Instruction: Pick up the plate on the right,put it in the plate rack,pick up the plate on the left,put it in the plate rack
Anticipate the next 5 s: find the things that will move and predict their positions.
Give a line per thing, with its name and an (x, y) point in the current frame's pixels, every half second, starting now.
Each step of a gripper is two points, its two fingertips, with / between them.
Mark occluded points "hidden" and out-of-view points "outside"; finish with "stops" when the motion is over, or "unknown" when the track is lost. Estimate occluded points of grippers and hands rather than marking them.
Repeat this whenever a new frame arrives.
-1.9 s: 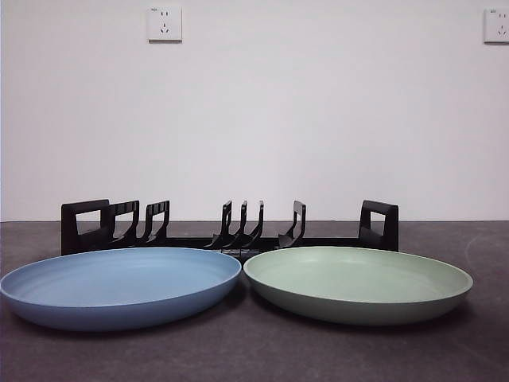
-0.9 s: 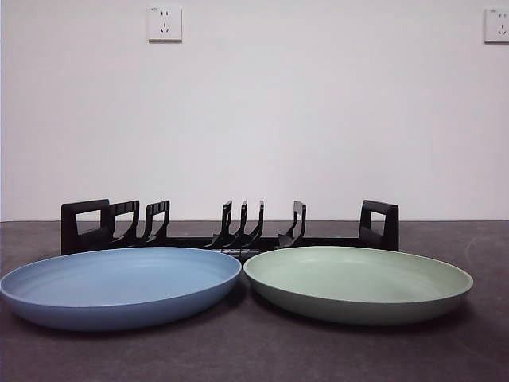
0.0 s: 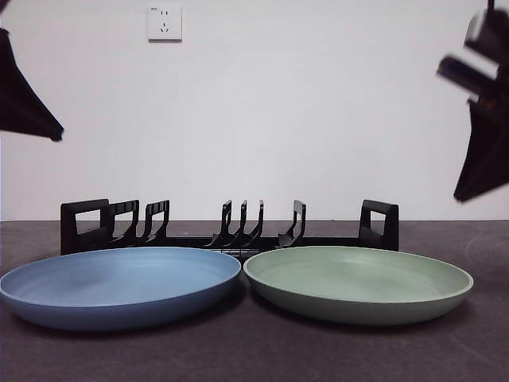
green plate: (358, 285) (358, 285) (358, 283) (361, 248) (350, 171) (347, 142) (342, 135) (339, 132) (259, 82) (185, 73) (147, 119)
left gripper: (62, 130)/(58, 138) (96, 115)/(68, 140) (106, 114)/(78, 138) (147, 80)/(125, 101) (215, 27)/(203, 42) (283, 111)/(273, 124) (306, 143)/(295, 153) (326, 154)/(314, 162) (279, 61)/(271, 69) (207, 29)/(200, 32) (158, 70)/(151, 69)
right gripper: (457, 197)/(464, 200) (433, 245)/(464, 257) (444, 281)/(466, 280) (443, 237)/(462, 233) (430, 161)/(449, 157) (429, 127)/(449, 126) (425, 114)/(446, 116) (421, 101)/(445, 110) (424, 29)/(452, 37) (425, 0)/(455, 8) (425, 0)/(454, 10)

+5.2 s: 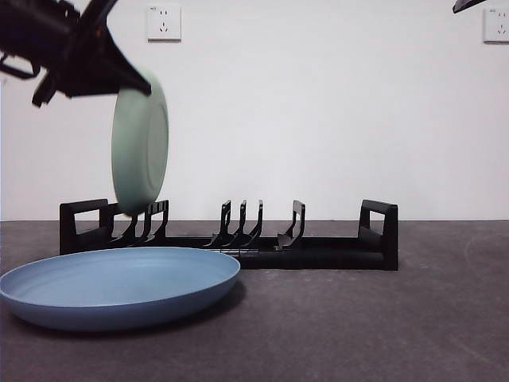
green plate: (140, 142) (139, 173) (142, 179) stops
blue plate: (120, 288) (120, 288) (120, 288) (120, 288) (120, 287) (128, 265) (168, 195) (248, 151) (276, 133) (314, 133) (316, 88)
left gripper: (150, 92)/(143, 91) (151, 126)/(139, 130) (152, 118)/(127, 133) (151, 22)/(122, 41) outside outside outside (240, 126)/(226, 130) (270, 163)/(257, 167) (324, 150)/(312, 155) (341, 60)/(332, 62)
right gripper: (425, 0)/(454, 10) (418, 0)/(448, 13) (389, 10)/(422, 31) (286, 97)/(318, 126) (227, 252)/(262, 264) (236, 269)/(251, 266) (275, 196)/(289, 192) (338, 155)/(354, 153) (366, 131)/(383, 129) (380, 71)/(414, 80) (442, 9)/(477, 20)

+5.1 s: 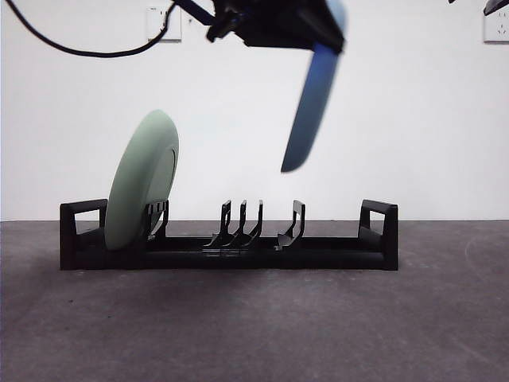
blue plate: (316, 81) (277, 119) (284, 181) (296, 184) stops
left gripper: (342, 48)/(334, 49) (293, 79)/(285, 79) (299, 150)/(283, 155) (287, 100)/(253, 118) outside outside outside outside outside outside outside
right gripper: (451, 2)/(485, 13) (447, 1)/(482, 12) (443, 7)/(478, 19) (433, 13)/(465, 29) outside outside outside outside outside outside outside

